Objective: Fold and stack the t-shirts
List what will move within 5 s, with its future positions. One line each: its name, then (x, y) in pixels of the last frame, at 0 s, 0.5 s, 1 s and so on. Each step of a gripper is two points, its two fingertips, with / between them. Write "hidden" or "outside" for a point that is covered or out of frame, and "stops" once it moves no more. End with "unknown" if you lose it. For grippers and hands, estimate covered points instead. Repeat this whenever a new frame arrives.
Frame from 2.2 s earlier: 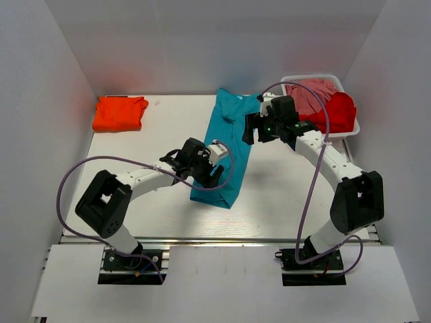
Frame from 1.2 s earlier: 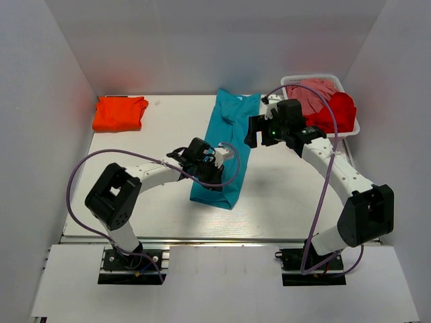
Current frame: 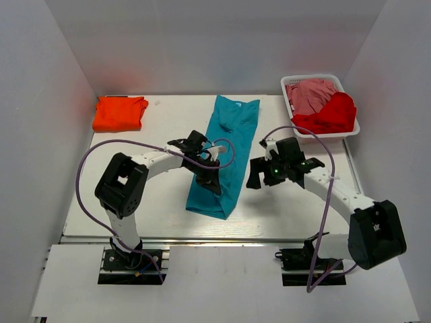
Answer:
teal t-shirt: (224, 157) (224, 157) (224, 158) (224, 159) (222, 159) (219, 162) (218, 163) (218, 164) (216, 164) stops
robot's left gripper: (220, 194)/(221, 194) (226, 199)/(227, 199) (235, 203)/(235, 203) (224, 204)/(225, 204) (211, 206)/(212, 206) (204, 211)/(205, 211) (206, 210)/(206, 210) (205, 211)/(206, 211) (199, 216)/(200, 216) (183, 211)/(205, 214) (194, 190)/(215, 194)
robot's right gripper: (247, 185)/(263, 181) (248, 185)/(265, 182) (252, 182)/(270, 180) (254, 183)/(272, 182) (251, 183)/(269, 182) (233, 144)/(251, 143) (220, 134)/(234, 129) (229, 135)/(233, 133) (226, 124)/(226, 124) (209, 136)/(225, 129) (205, 116)/(222, 109)

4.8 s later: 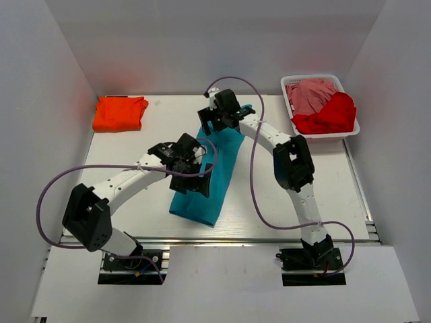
teal t-shirt: (213, 164) (213, 164) (215, 170) (220, 166) (222, 160) (222, 158) (222, 158) (222, 158) (222, 160) (224, 161) (225, 154)
robot's left gripper: (186, 193)/(208, 196) (202, 199)/(220, 203) (210, 216)/(224, 216) (222, 207)/(236, 205) (210, 177)/(228, 185) (166, 186)/(189, 186) (172, 200)/(193, 198) (178, 207)/(193, 207) (190, 210)/(190, 210) (193, 212)/(193, 212) (204, 184)/(204, 184)
robot's right gripper: (203, 130)/(219, 123) (219, 118)/(233, 116) (224, 119)/(229, 120) (231, 109)/(235, 112) (230, 93)/(242, 95) (229, 140)/(246, 133) (229, 210)/(243, 198) (226, 217)/(236, 209) (230, 215)/(230, 215) (230, 223)/(230, 223) (232, 194)/(232, 194)

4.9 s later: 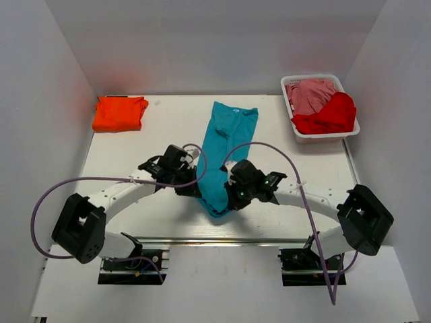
teal t-shirt: (226, 156) (225, 147) (226, 136) (227, 132) (227, 130) (228, 128) (229, 127) (229, 127) (229, 127) (234, 139) (237, 157)
robot's left gripper: (200, 195)/(200, 195) (208, 157)/(208, 157) (211, 137)/(211, 137) (210, 129)/(210, 129) (213, 120)/(213, 120) (213, 123)/(213, 123) (200, 115)/(216, 112) (209, 132)/(225, 131) (212, 147)/(227, 147) (206, 159)/(221, 160) (201, 190)/(217, 192)
robot's right gripper: (230, 206)/(230, 206) (235, 170)/(235, 170) (240, 148)/(240, 148) (244, 136)/(244, 136) (247, 128)/(247, 128) (247, 127)/(247, 127) (237, 113)/(253, 111) (231, 114)/(245, 112) (224, 128)/(233, 131) (229, 136)/(239, 140) (229, 162)/(240, 163)

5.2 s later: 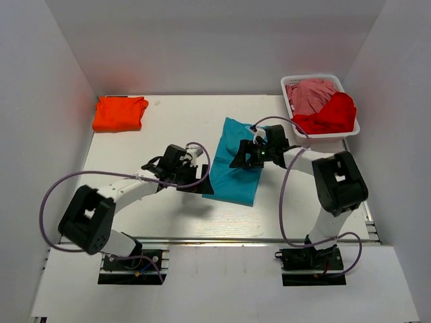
teal t-shirt: (237, 163) (238, 163) (238, 163) (239, 163) (240, 162) (241, 163) (240, 172) (241, 167) (243, 161) (244, 157) (245, 151)
robot's left gripper: (196, 190)/(213, 193) (192, 189)/(210, 192) (200, 193)/(212, 195) (207, 197)/(209, 198) (209, 196)/(209, 196) (212, 186)/(212, 186) (208, 190)/(208, 190) (218, 147)/(218, 147) (226, 134)/(226, 134) (228, 128)/(228, 128) (225, 127)/(236, 128)
robot's right gripper: (230, 166)/(243, 166) (247, 177)/(263, 177) (249, 200)/(259, 202) (251, 204)/(253, 204) (253, 201)/(253, 201) (255, 192)/(255, 192) (257, 197)/(257, 197) (262, 169)/(262, 169) (266, 158)/(266, 158) (268, 146)/(268, 146) (258, 135)/(271, 140)

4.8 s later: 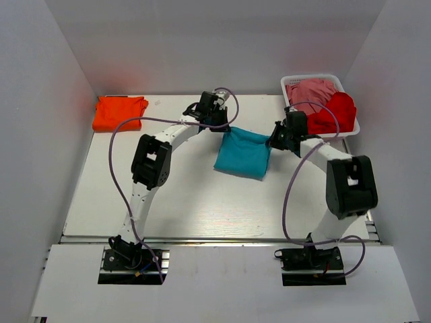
teal t-shirt: (244, 153) (247, 147) (247, 147) (247, 149) (245, 146) (244, 145) (245, 145) (251, 147) (255, 148) (227, 148) (195, 135)
robot's left gripper: (230, 130)/(230, 130) (221, 119)/(239, 120) (232, 118)/(248, 120) (229, 131)/(244, 131) (226, 129)/(241, 129) (220, 115)/(238, 115) (217, 144)/(235, 142) (224, 144)/(239, 144) (238, 147)/(238, 147) (213, 143)/(213, 143) (173, 117)/(173, 117)
robot's right gripper: (267, 142)/(267, 142) (255, 120)/(270, 125) (253, 117)/(268, 120) (247, 128)/(256, 132) (246, 125)/(255, 128) (253, 110)/(267, 107) (268, 122)/(286, 122) (271, 124)/(289, 125) (275, 125)/(294, 127) (279, 126)/(298, 128) (278, 128)/(297, 131)

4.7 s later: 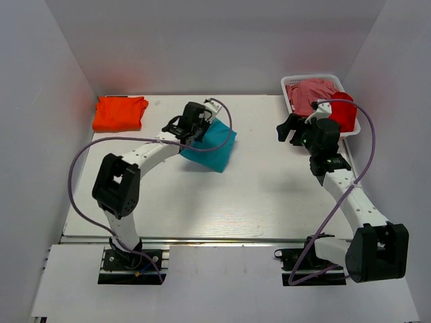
teal t-shirt: (209, 145) (183, 126) (157, 108) (137, 95) (130, 98) (125, 101) (123, 108) stops
robot's left gripper: (199, 129)/(199, 129) (157, 108)/(157, 108) (137, 97)/(137, 97) (129, 80)/(129, 80) (120, 86)/(120, 86) (109, 88)/(109, 88) (88, 94)/(110, 95) (98, 95)/(119, 95) (118, 90)/(137, 89) (135, 105)/(150, 104) (125, 98)/(142, 95)
robot's right gripper: (279, 126)/(299, 128) (276, 131)/(296, 133) (272, 135)/(291, 136) (271, 135)/(290, 136) (271, 135)/(289, 137) (271, 136)/(290, 137) (270, 137)/(289, 138) (271, 134)/(290, 135) (270, 136)/(289, 137) (268, 141)/(286, 143) (268, 139)/(286, 140)

